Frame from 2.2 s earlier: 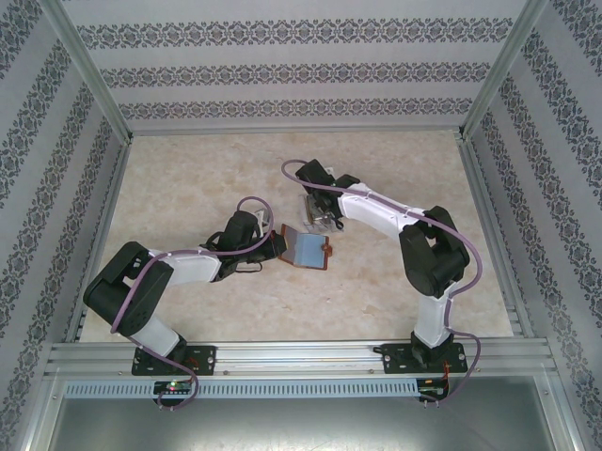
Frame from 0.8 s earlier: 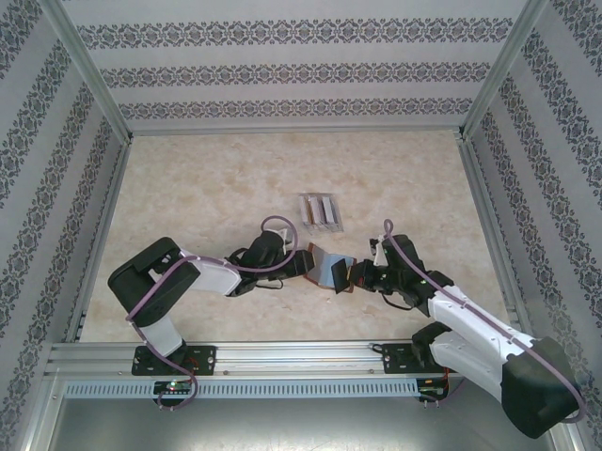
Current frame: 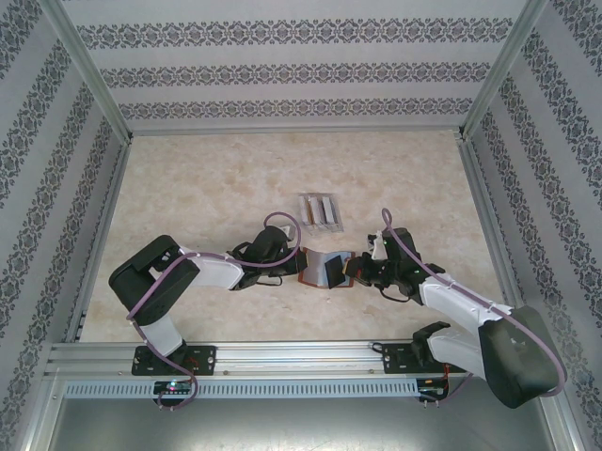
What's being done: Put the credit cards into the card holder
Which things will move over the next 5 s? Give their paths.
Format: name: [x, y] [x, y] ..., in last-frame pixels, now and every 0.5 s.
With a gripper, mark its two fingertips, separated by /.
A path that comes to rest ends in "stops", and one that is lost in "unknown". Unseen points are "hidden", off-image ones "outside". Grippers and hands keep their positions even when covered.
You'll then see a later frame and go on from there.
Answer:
black credit card: [335, 272] [335, 271] [333, 270] [329, 268] stops
robot's right gripper: [344, 270]/[344, 271] [345, 275]/[345, 276] [342, 273]/[342, 274] [338, 274]/[339, 274] [341, 273]/[343, 274] [337, 271]/[344, 275] [331, 269]/[338, 273] [327, 266]/[333, 269] [323, 264]/[332, 269] [316, 265]/[324, 269] [324, 266]/[324, 266]

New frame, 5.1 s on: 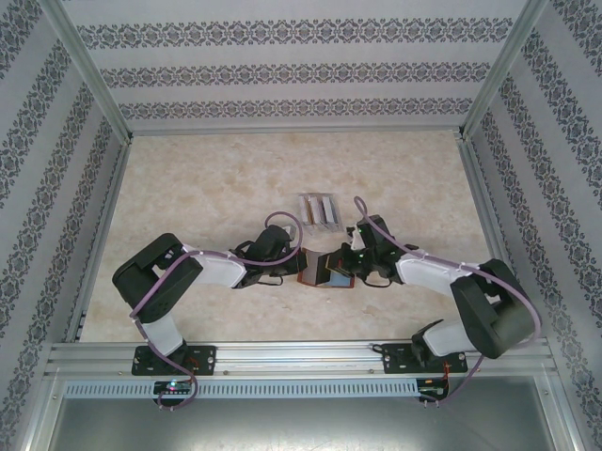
black credit card: [325, 269] [326, 269] [326, 269] [326, 268] [325, 266] [325, 264] [325, 264] [325, 262] [325, 261] [322, 260] [317, 260]

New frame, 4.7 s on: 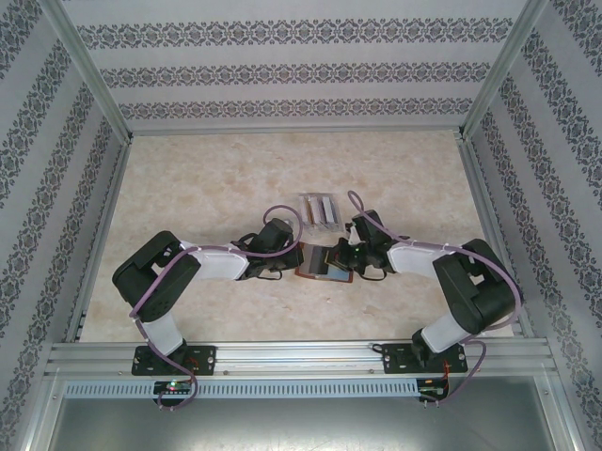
robot's left gripper: [300, 257]/[300, 257] [300, 258]/[301, 258] [301, 258]/[301, 258] [296, 258]/[302, 257] [293, 259]/[299, 258] [294, 259]/[298, 258] [294, 260]/[298, 258] [293, 258]/[301, 256] [269, 254]/[287, 244] [260, 254]/[280, 245] [264, 253]/[284, 245]
robot's right gripper: [327, 262]/[328, 262] [321, 259]/[325, 261] [325, 265]/[328, 266] [318, 263]/[321, 263] [331, 260]/[340, 264] [336, 269]/[342, 272] [334, 267]/[337, 268] [323, 260]/[330, 263] [305, 254]/[314, 256] [314, 235]/[325, 239] [303, 253]/[313, 256]

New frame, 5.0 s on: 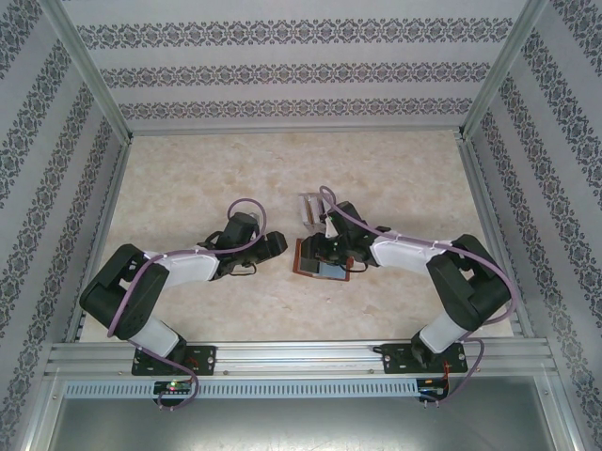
robot's left gripper: [264, 253]/[284, 245] [266, 253]/[287, 246] [268, 252]/[289, 246] [277, 254]/[297, 249] [287, 253]/[304, 246] [286, 253]/[303, 243] [294, 251]/[301, 247] [303, 253]/[303, 253] [302, 252]/[302, 252] [298, 252]/[298, 252] [295, 251]/[295, 251]
robot's right gripper: [303, 252]/[313, 256] [335, 260]/[348, 265] [327, 264]/[339, 268] [309, 259]/[318, 261] [305, 254]/[311, 257] [300, 251]/[308, 255] [298, 257]/[305, 260] [296, 258]/[303, 259] [320, 215]/[333, 216] [296, 206]/[317, 204] [307, 204]/[325, 201]

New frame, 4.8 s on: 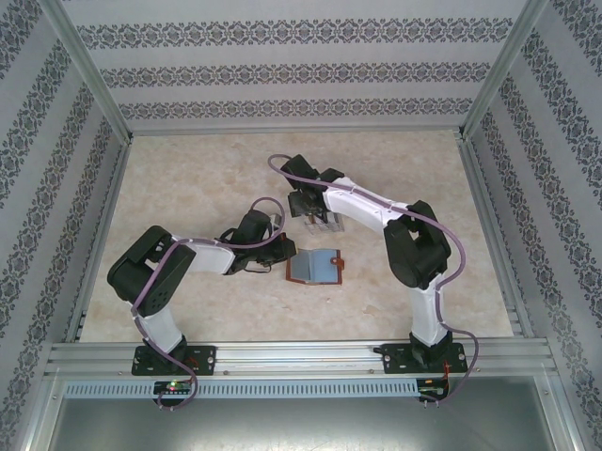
blue credit card: hidden hidden hidden hidden hidden hidden [319, 266] [317, 266] [314, 267] [313, 267] [306, 268]
clear plastic card rack: [322, 213] [325, 213] [325, 213] [328, 213] [333, 212] stops
robot's left gripper: [295, 251]/[296, 251] [295, 251]/[295, 251] [294, 251]/[295, 251] [293, 250]/[293, 250] [293, 250]/[293, 250] [293, 250]/[293, 250] [286, 255]/[294, 252] [282, 255]/[283, 254] stops
robot's right gripper: [301, 207]/[320, 204] [314, 202]/[326, 200] [313, 206]/[327, 204] [318, 203]/[330, 201] [321, 202]/[322, 202] [325, 207]/[326, 207] [323, 267]/[324, 267] [322, 264]/[322, 264] [319, 265]/[319, 265] [316, 266]/[316, 266] [309, 267]/[310, 267]

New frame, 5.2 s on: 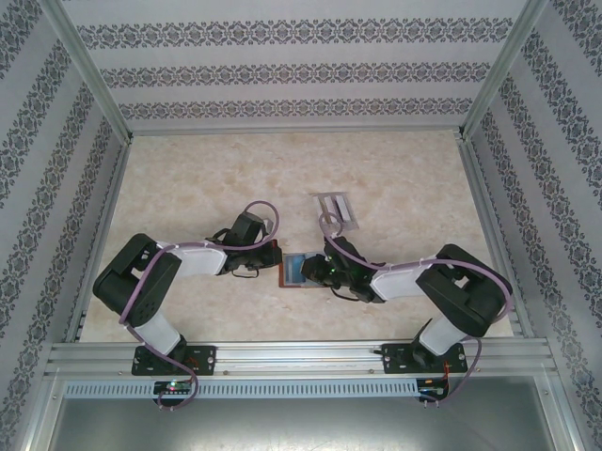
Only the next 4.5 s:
robot's left gripper: [281, 258]/[281, 258] [280, 258]/[281, 258] [278, 259]/[286, 258] [278, 259]/[286, 258] [282, 259]/[285, 258] [283, 258]/[285, 258] [283, 259]/[285, 258] [276, 259]/[284, 257] [270, 256]/[279, 254] [268, 259]/[280, 258]
robot's right gripper: [302, 268]/[305, 270] [298, 266]/[309, 269] [316, 268]/[331, 271] [314, 272]/[325, 274] [306, 270]/[318, 272] [298, 268]/[309, 271] [286, 263]/[295, 266] [286, 264]/[294, 266] [321, 264]/[333, 268] [320, 214]/[334, 213]

